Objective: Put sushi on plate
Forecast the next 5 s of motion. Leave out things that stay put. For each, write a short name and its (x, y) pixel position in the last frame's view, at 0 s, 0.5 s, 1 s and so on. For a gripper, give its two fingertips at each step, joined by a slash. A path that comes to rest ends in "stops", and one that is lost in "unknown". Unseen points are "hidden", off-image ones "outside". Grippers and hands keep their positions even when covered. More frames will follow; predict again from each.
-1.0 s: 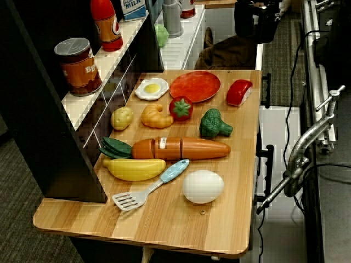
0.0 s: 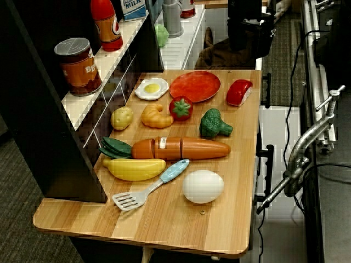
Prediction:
red and white toy sushi: (240, 93) (240, 93) (240, 93) (240, 93) (240, 93) (241, 93) (239, 88) (233, 74) (227, 60) (209, 60) (197, 63)
black robot gripper: (238, 49)/(259, 57) (232, 57)/(254, 64) (228, 66)/(250, 72) (229, 76)/(251, 83) (229, 87)/(251, 93) (232, 88)/(251, 94) (231, 84)/(248, 89) (224, 70)/(241, 75) (218, 56)/(235, 61) (201, 55)/(217, 60) (190, 55)/(206, 60)

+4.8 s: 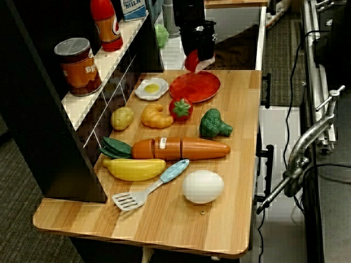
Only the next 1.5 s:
red and white toy sushi: (199, 60) (195, 67) (191, 74) (187, 80)

